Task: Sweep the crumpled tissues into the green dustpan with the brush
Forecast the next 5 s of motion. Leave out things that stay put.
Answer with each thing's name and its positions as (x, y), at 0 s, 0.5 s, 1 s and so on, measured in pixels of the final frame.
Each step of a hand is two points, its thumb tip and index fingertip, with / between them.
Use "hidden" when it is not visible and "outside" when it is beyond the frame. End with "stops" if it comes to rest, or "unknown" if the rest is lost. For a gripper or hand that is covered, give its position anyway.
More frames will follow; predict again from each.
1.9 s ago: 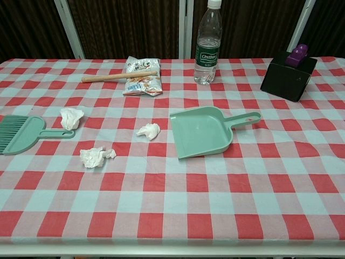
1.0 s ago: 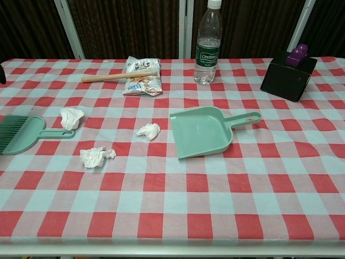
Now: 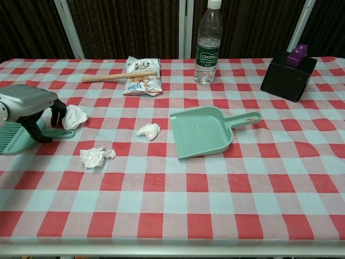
green hand brush: (27, 134) (27, 134) (27, 135) (13, 119) (8, 118) (6, 118) (7, 121) (9, 123) (20, 115) (56, 117) (94, 114)
green dustpan: (205, 131) (205, 131) (205, 131) (205, 131) (205, 131) (205, 131) (205, 131) (203, 132) (199, 120) (190, 130) (178, 129)
crumpled white tissue: (74, 117) (75, 118) (75, 119) (66, 118) (66, 118) (66, 118) (66, 118) (66, 118) (66, 118) (66, 118) (101, 119)
left robot hand: (52, 140)/(60, 125) (54, 140)/(60, 128) (55, 141)/(60, 130) (38, 118)/(41, 107) (31, 116)/(32, 106) (28, 116)/(29, 107) (29, 119)/(30, 110) (29, 122)/(31, 112) (45, 105)/(44, 96) (76, 99)/(74, 93) (115, 97)/(114, 91)
right robot hand: outside outside outside outside (268, 124)/(250, 106) (257, 125)/(242, 110) (246, 127)/(235, 114) (240, 125)/(231, 114) (238, 111)/(228, 101) (226, 117)/(217, 108) (213, 118)/(204, 108)

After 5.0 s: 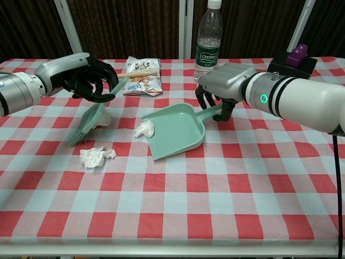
green hand brush: (94, 114) (102, 105) (91, 114) (86, 130) (111, 121) (131, 109) (126, 102) (131, 103) (148, 101) (154, 92) (146, 90)
green dustpan: (178, 129) (170, 127) (171, 125) (174, 124) (170, 126) (168, 124) (172, 122) (165, 120) (161, 120) (154, 121) (156, 122)
crumpled white tissue: (101, 119) (113, 120) (116, 121) (114, 121) (116, 120) (130, 118) (130, 116) (132, 115) (149, 113) (157, 109) (154, 110)
small crumpled white tissue: (144, 128) (138, 126) (140, 125) (143, 125) (143, 126) (145, 125) (146, 124) (144, 123) (165, 125) stops
large crumpled white tissue: (96, 156) (96, 156) (96, 156) (99, 156) (114, 150) (132, 142) (138, 138) (139, 138) (154, 134) (156, 129) (153, 131)
left robot hand: (115, 97)/(114, 91) (120, 85)/(120, 78) (110, 93)/(109, 86) (107, 109)/(104, 103) (127, 98)/(123, 93) (147, 86)/(143, 80) (140, 80)/(136, 74) (145, 80)/(141, 74) (163, 77)/(159, 72) (165, 66)/(160, 62) (157, 65)/(153, 60)
right robot hand: (213, 118)/(204, 108) (205, 116)/(197, 107) (205, 111)/(196, 104) (208, 108)/(198, 101) (204, 109)/(195, 102) (203, 109)/(193, 102) (207, 107)/(198, 100) (199, 105)/(191, 98) (195, 109)/(187, 101) (190, 113)/(183, 105) (193, 114)/(175, 89)

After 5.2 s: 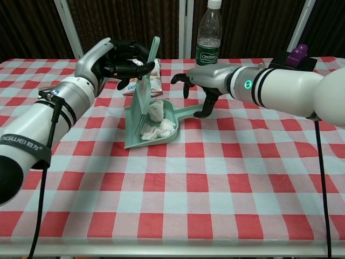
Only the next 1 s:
green hand brush: (143, 90) (93, 83) (59, 110)
left robot hand: (154, 64)/(150, 59) (109, 62)/(106, 55) (81, 100)/(86, 91)
right robot hand: (194, 114)/(172, 83) (236, 83)/(210, 45) (289, 82)/(264, 39)

